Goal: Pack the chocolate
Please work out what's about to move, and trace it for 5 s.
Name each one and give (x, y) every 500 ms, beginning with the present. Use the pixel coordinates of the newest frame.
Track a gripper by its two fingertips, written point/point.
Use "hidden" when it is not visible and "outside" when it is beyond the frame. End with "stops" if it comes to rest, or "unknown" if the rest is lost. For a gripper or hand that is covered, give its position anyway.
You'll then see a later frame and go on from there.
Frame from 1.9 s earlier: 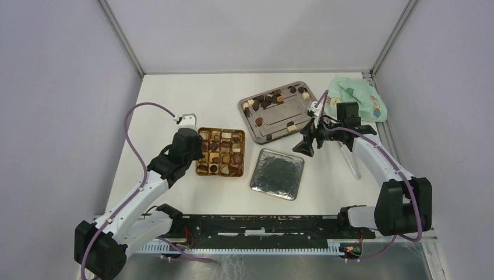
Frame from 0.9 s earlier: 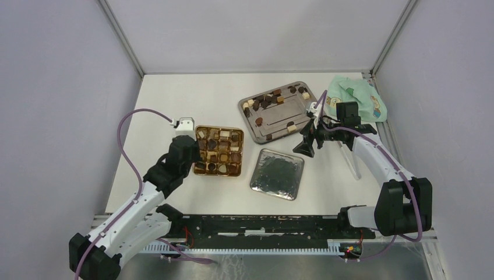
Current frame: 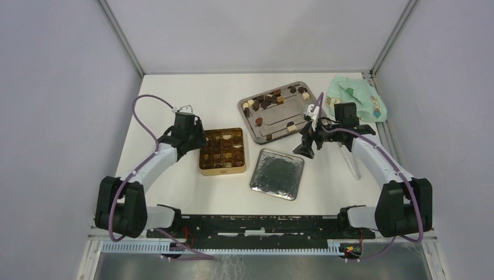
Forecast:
yellow bear-print tin lid with silver inside: (277, 174) (277, 174) (277, 174) (278, 173) (281, 168) (283, 165) (281, 166) (280, 165) (279, 164) (279, 162) (278, 158)
robot's left gripper: (193, 143)/(205, 140) (199, 129)/(215, 126) (213, 147)/(225, 143) (208, 149)/(220, 144) (210, 149)/(222, 146) (232, 148)/(245, 159) (262, 164)/(271, 187) (266, 163)/(272, 183) (272, 167)/(275, 177) (273, 171)/(274, 173) (274, 171)/(275, 173)
robot's right gripper: (293, 151)/(299, 133) (289, 173)/(286, 153) (276, 200)/(273, 188) (276, 198)/(275, 193) (284, 193)/(284, 193) (288, 182)/(288, 182) (288, 179)/(288, 179) (286, 177)/(286, 177) (285, 173)/(285, 173) (284, 170)/(284, 170) (284, 169)/(283, 166)

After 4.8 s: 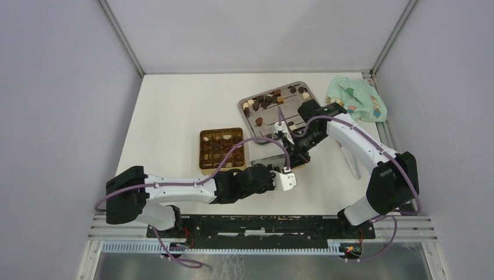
yellow bear-print tin lid with silver inside: (279, 161) (277, 153) (275, 150) (272, 154) (270, 157) (270, 158) (270, 155) (273, 148) (272, 146) (272, 138) (270, 128)
robot's left gripper: (274, 170)/(274, 172) (275, 168)/(276, 171) (265, 154)/(266, 156) (260, 152)/(261, 154) (259, 156)/(260, 158) (260, 158)/(261, 159) (241, 128)/(253, 141) (186, 138)/(203, 134) (191, 147)/(191, 147) (203, 158)/(203, 158) (200, 156)/(202, 156)
robot's right gripper: (284, 169)/(284, 168) (287, 158)/(284, 144) (298, 131)/(298, 111) (298, 148)/(296, 126) (291, 159)/(286, 140) (283, 154)/(282, 151) (283, 154)/(282, 152) (287, 146)/(287, 145) (287, 144)/(287, 143) (286, 135)/(286, 133) (284, 122)/(284, 121)

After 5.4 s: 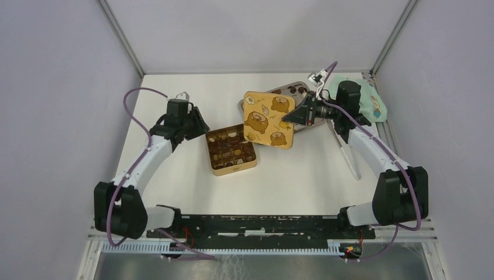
gold tin box of chocolates: (231, 150) (231, 150) (234, 160) (235, 167) stops
yellow bear-print tin lid with silver inside: (269, 120) (272, 122) (272, 123) (272, 131) (256, 158) (238, 165) stops
robot's left gripper: (201, 132)/(209, 128) (224, 117)/(226, 116) (236, 133)/(238, 132) (235, 132)/(239, 131) (200, 117)/(217, 112) (186, 139)/(202, 132) (194, 155)/(206, 147) (198, 166)/(211, 158) (203, 170)/(216, 161) (207, 171)/(219, 164) (210, 171)/(221, 164)
robot's right gripper: (283, 118)/(283, 117) (286, 121)/(286, 120) (285, 121)/(286, 120) (286, 127)/(287, 126) (271, 154)/(271, 153) (252, 157)/(252, 158) (243, 159)/(244, 159) (245, 158)/(246, 158) (246, 157)/(247, 158) (248, 157)/(250, 158) (249, 154)/(252, 155)

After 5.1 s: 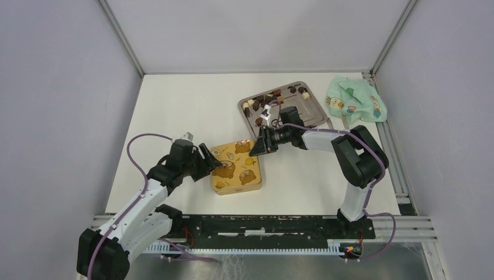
robot's left gripper: (210, 172)/(222, 164) (212, 172)/(222, 166) (213, 172)/(223, 166) (213, 172)/(225, 165) (213, 172)/(225, 165) (213, 171)/(225, 164) (214, 171)/(225, 164) (213, 171)/(226, 164) (215, 170)/(227, 163) (215, 172)/(226, 165) (207, 155)/(220, 149)
robot's right gripper: (250, 154)/(253, 154) (257, 149)/(262, 147) (264, 148)/(265, 146) (259, 160)/(260, 159) (264, 148)/(270, 140) (255, 164)/(260, 155) (256, 165)/(262, 158) (258, 163)/(261, 160) (259, 162)/(262, 159) (258, 158)/(261, 155) (257, 151)/(260, 147)

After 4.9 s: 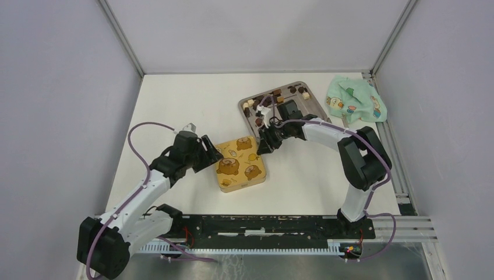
gold tin box of chocolates: (240, 166) (240, 166) (240, 166) (243, 170) (246, 175) (251, 178) (255, 178) (258, 177) stops
yellow bear-print tin lid with silver inside: (240, 164) (240, 164) (240, 164) (243, 169) (246, 174) (251, 177) (255, 176) (258, 176) stops
robot's left gripper: (210, 162)/(222, 156) (211, 140)/(221, 137) (222, 141)/(234, 140) (227, 147)/(233, 147) (224, 159)/(230, 158) (228, 165)/(233, 163) (236, 169)/(239, 167) (238, 171)/(240, 169) (233, 171)/(238, 169) (230, 163)/(235, 160) (230, 169)/(239, 165)
robot's right gripper: (258, 153)/(261, 149) (257, 149)/(259, 146) (257, 150)/(259, 146) (258, 151)/(261, 145) (259, 140)/(260, 130) (242, 154)/(242, 153) (249, 163)/(249, 161) (245, 184)/(244, 183) (264, 156)/(263, 153) (278, 169)/(277, 166) (288, 161)/(288, 159)

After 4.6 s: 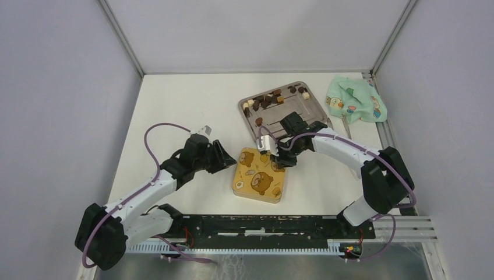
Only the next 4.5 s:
gold tin box of chocolates: (260, 176) (260, 176) (261, 172) (262, 167) stops
yellow bear-print tin lid with silver inside: (260, 175) (260, 175) (261, 170) (262, 166) stops
robot's left gripper: (229, 165)/(236, 162) (231, 170)/(241, 166) (236, 172)/(245, 169) (232, 166)/(244, 162) (218, 106)/(234, 104) (190, 105)/(206, 100) (188, 97)/(206, 90) (178, 97)/(197, 91) (174, 98)/(192, 92) (174, 100)/(192, 93)
robot's right gripper: (277, 168)/(277, 165) (292, 164)/(292, 161) (288, 167)/(288, 165) (286, 138)/(287, 135) (312, 93)/(323, 73) (314, 83)/(332, 64) (316, 71)/(336, 59) (321, 63)/(344, 52) stops

